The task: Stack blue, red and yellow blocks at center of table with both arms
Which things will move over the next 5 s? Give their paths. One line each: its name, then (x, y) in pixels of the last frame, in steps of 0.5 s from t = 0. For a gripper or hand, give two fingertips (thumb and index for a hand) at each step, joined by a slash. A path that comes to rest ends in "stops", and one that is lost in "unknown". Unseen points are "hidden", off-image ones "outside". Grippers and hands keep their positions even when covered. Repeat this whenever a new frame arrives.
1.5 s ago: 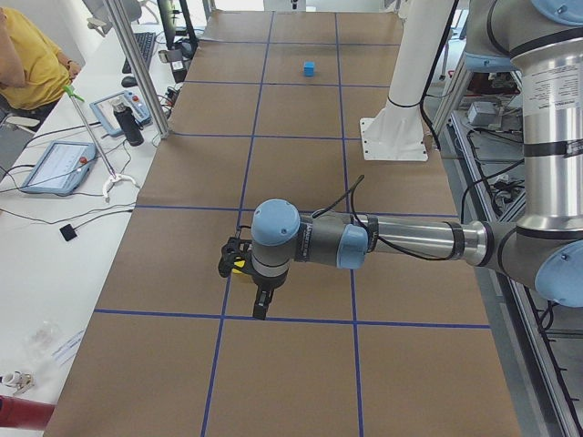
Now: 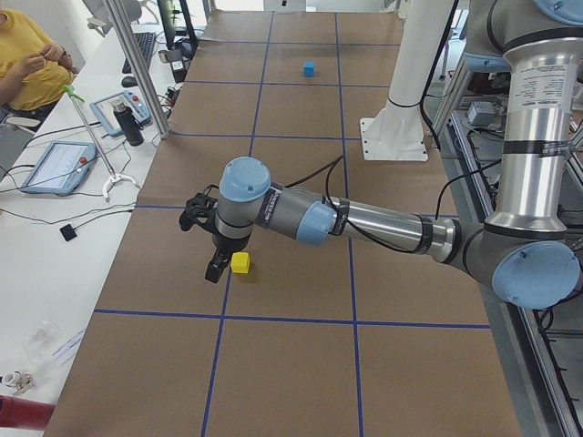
blue block: (309, 68) (309, 68) (309, 68) (309, 68) (309, 68) (305, 72) (299, 80) (292, 92) (284, 115) (285, 130) (288, 136)
robot's right gripper: (283, 6)/(278, 0) (290, 28)/(284, 23) (296, 48)/(294, 42) (303, 64)/(303, 56) (309, 70)/(308, 61) (309, 72)/(308, 67) (304, 79)/(303, 74) (289, 95)/(289, 89) (280, 121)/(280, 113) (288, 137)/(288, 129) (289, 141)/(288, 128)

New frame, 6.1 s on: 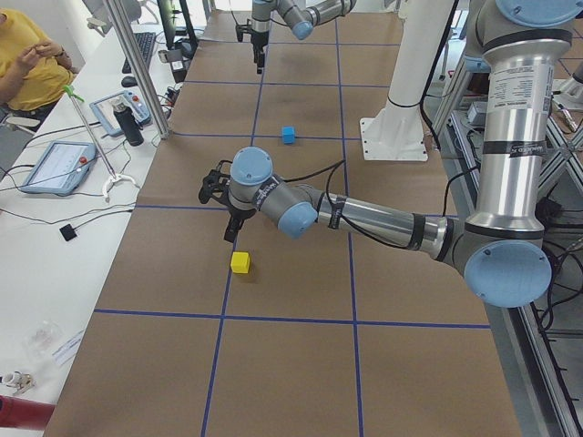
red block: hidden hidden (278, 215) (278, 215) (278, 215) (278, 194) (278, 169) (276, 136) (278, 120) (280, 121) (283, 122)
robot's left gripper: (231, 237)/(244, 211) (262, 212)/(266, 189) (279, 215)/(279, 194) (281, 220)/(280, 200) (277, 223)/(276, 204) (279, 217)/(278, 206) (277, 179)/(278, 169) (275, 145)/(276, 136) (278, 126)/(278, 119) (282, 129)/(283, 121) (282, 131)/(283, 123)
robot's right gripper: (259, 75)/(256, 65) (261, 38)/(256, 30) (270, 15)/(266, 8) (273, 11)/(269, 3) (274, 11)/(270, 3) (274, 11)/(270, 3) (281, 10)/(278, 2) (288, 6)/outside stops

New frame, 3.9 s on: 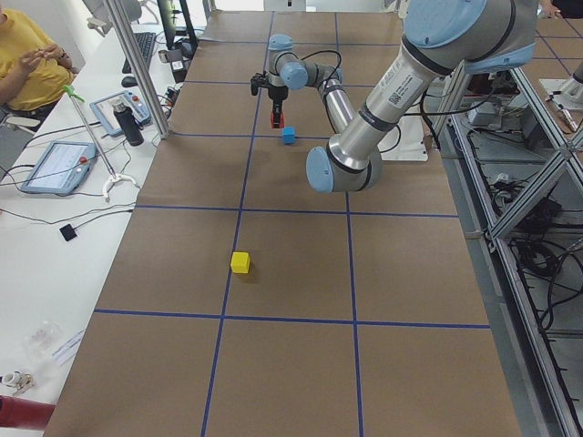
red block: (277, 119) (280, 121) (283, 122) (286, 123) stops
robot's left gripper: (277, 129)/(277, 121) (282, 128)/(283, 120) (282, 130)/(283, 123) (283, 132)/(284, 125) (288, 132)/(288, 125) (289, 131)/(290, 123) (288, 131)/(289, 123) (287, 131)/(287, 121) (284, 122)/(286, 108) (265, 150)/(273, 135) (243, 206)/(256, 190)

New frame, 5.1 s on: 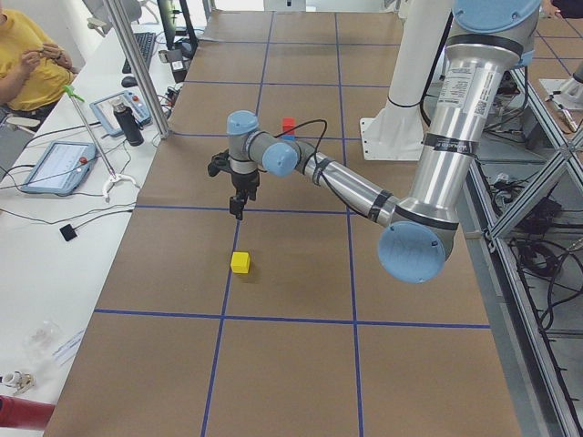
yellow block: (240, 262) (240, 262) (240, 261) (240, 257) (241, 247) (253, 193) (266, 139) (278, 119) (288, 107) (288, 110) (289, 112)
human hand on the right: (43, 46)/(37, 53) (39, 45)/(33, 51) (37, 43)/(30, 50) (38, 42)/(32, 48) (38, 41)/(33, 47) (39, 42)/(34, 47) (40, 43)/(35, 48) (40, 43)/(35, 49) (39, 42)/(35, 49) (39, 40)/(35, 47) (40, 34)/(36, 42)
robot's left gripper: (240, 218)/(253, 201) (234, 248)/(246, 229) (232, 266)/(244, 247) (233, 275)/(244, 256) (235, 255)/(243, 244) (240, 194)/(245, 183) (263, 144)/(264, 134) (283, 116)/(283, 106) (288, 113)/(288, 104) (289, 115)/(288, 107) (291, 119)/(291, 111)

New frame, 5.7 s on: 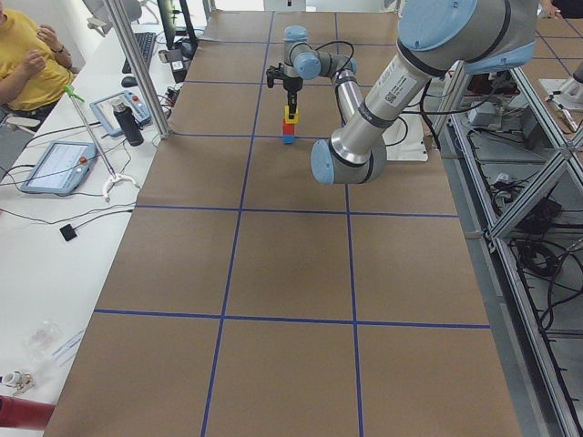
robot's left gripper: (291, 120)/(291, 112) (291, 121)/(290, 113) (289, 121)/(289, 113) (287, 118)/(288, 106) (278, 125)/(282, 111) (258, 178)/(268, 160) (265, 246)/(270, 224) (268, 297)/(272, 269) (265, 304)/(270, 275) (270, 312)/(279, 282) (274, 327)/(283, 295)

